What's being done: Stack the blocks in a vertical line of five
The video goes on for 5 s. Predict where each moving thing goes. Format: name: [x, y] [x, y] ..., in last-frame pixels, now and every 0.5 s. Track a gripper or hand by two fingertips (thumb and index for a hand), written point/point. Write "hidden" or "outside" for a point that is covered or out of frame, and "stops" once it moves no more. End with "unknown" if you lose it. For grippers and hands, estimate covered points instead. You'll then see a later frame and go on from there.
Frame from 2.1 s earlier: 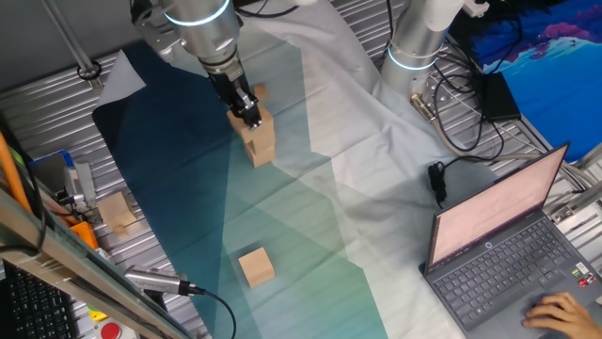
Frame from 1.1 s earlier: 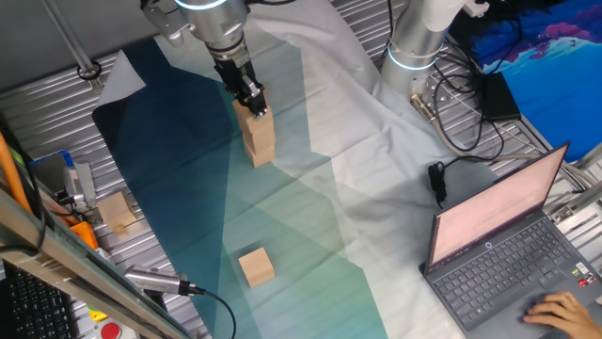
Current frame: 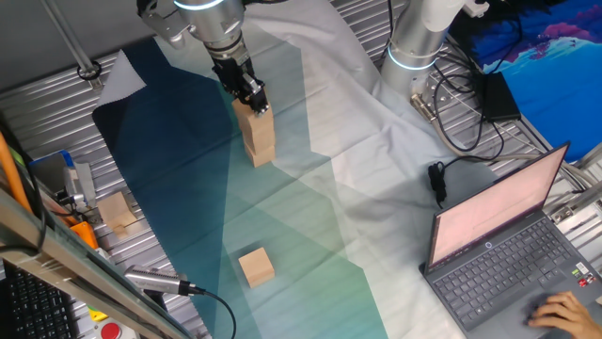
hand on the right: [564, 337]/[544, 320] [563, 337]/[536, 320] [562, 337]/[528, 319] [562, 337]/[530, 320] [559, 336]/[527, 313] [558, 326]/[534, 303] [557, 315]/[541, 293] [555, 318]/[541, 296] [552, 332]/[532, 308] stops

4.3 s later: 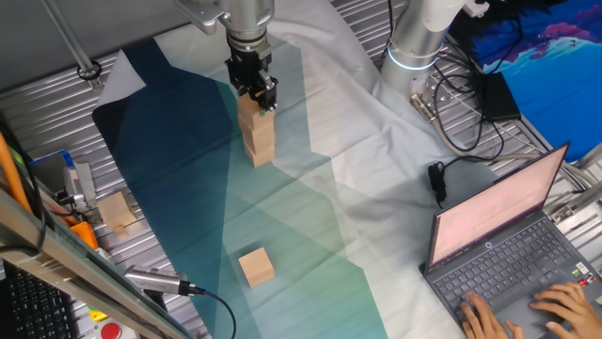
hand on the left: [507, 321]/[477, 295] [507, 320]/[477, 295] [507, 320]/[477, 295] [507, 319]/[477, 295] [506, 318]/[477, 295] [506, 318]/[477, 295] [507, 319]/[477, 295] [507, 319]/[479, 294] [512, 320]/[488, 291] [515, 321]/[493, 290] [515, 322]/[493, 290]
hand on the right: [552, 331]/[530, 305] [552, 331]/[533, 309] [552, 331]/[535, 313] [552, 331]/[537, 317] [550, 331]/[532, 316] [547, 331]/[528, 315] [560, 303]/[547, 281] [548, 260]/[533, 242] [557, 282]/[542, 267] [563, 295]/[547, 279] [557, 281]/[540, 260]
gripper: [264, 112]/[246, 98] [264, 112]/[242, 94] [252, 125]/[227, 104] [236, 155]/[218, 138] [227, 190]/[219, 183] [223, 200]/[223, 200] [230, 217]/[230, 217] [230, 219]/[230, 219] [230, 220]/[230, 220] [232, 219]/[232, 219] [236, 242]/[236, 242]

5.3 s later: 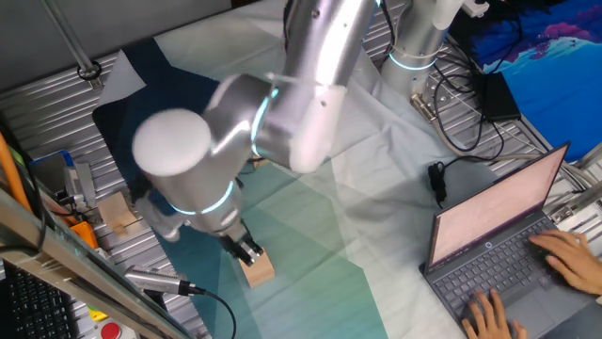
wooden block: [257, 267] [257, 267] [257, 267] [257, 267] [257, 267] [257, 267] [257, 267] [255, 266] [254, 264] [255, 246] [259, 219]
hand on the left: [515, 322]/[493, 290] [516, 321]/[493, 288] [516, 321]/[493, 289] [516, 321]/[493, 290] [516, 321]/[493, 290] [516, 321]/[493, 290] [513, 320]/[480, 292] [515, 321]/[483, 290] stops
hand on the right: [547, 258]/[530, 238] [562, 285]/[544, 271] [565, 291]/[546, 276] [565, 292]/[546, 279] [565, 293]/[546, 274] [545, 261]/[529, 239] [552, 291]/[537, 270] [555, 331]/[537, 319] [553, 330]/[529, 314] [549, 331]/[527, 315] [547, 333]/[526, 312]
gripper: [245, 253]/[245, 253] [255, 257]/[254, 256] [263, 265]/[255, 258] [269, 271]/[248, 250] [271, 276]/[244, 243] [265, 275]/[247, 248] [265, 276]/[246, 249] [265, 276]/[247, 249] [262, 272]/[249, 251] [262, 259]/[248, 239] [270, 221]/[253, 203]

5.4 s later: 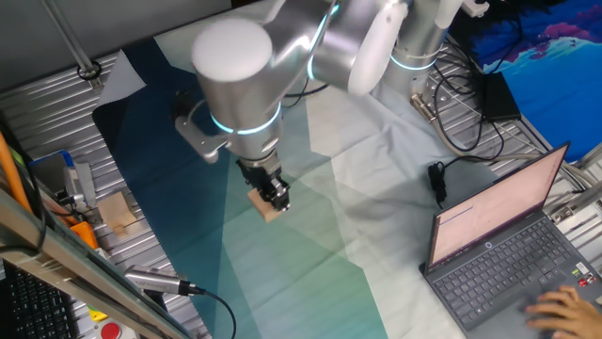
wooden block: [266, 202] [272, 195] [272, 195] [272, 195] [274, 179] [277, 153] [291, 140] [291, 142] [288, 153] [288, 152] [286, 147]
gripper: [277, 206]/[260, 188] [284, 198]/[265, 181] [283, 198]/[265, 181] [283, 199]/[265, 181] [282, 192]/[263, 175] [288, 156]/[268, 140] [303, 142]/[282, 126] [303, 144]/[281, 129] [300, 153]/[278, 138] stops

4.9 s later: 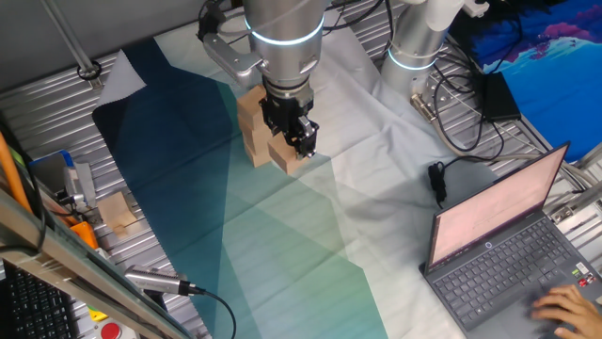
wooden block: [288, 152] [278, 129] [267, 106] [255, 96] [248, 94] [246, 91] [246, 89] [249, 89] [251, 89] stops
gripper: [300, 154]/[280, 136] [292, 141]/[272, 123] [276, 107]/[258, 89] [263, 100]/[244, 83] [259, 96]/[241, 80] [255, 94]/[237, 78] [255, 93]/[238, 77] [257, 92]/[242, 76] [260, 92]/[244, 76] stops

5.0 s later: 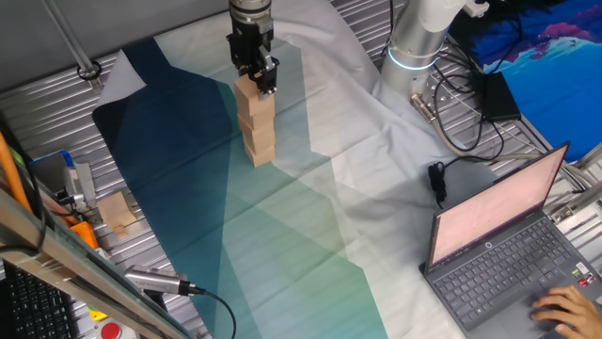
hand on the right: [559, 333]/[531, 316] [558, 331]/[528, 311] [558, 332]/[528, 314] [558, 332]/[528, 313] [559, 331]/[528, 311] [559, 331]/[528, 311] [559, 332]/[528, 310] [558, 332]/[527, 312] [557, 333]/[526, 314] [557, 331]/[526, 311] [557, 328]/[527, 304]
gripper: [262, 96]/[246, 79] [264, 97]/[248, 80] [265, 96]/[248, 80] [265, 96]/[248, 80] [265, 95]/[248, 80] [265, 95]/[248, 79] [265, 95]/[248, 79] [266, 95]/[248, 80] [269, 96]/[244, 76] [260, 101]/[235, 79] [244, 123]/[225, 104]

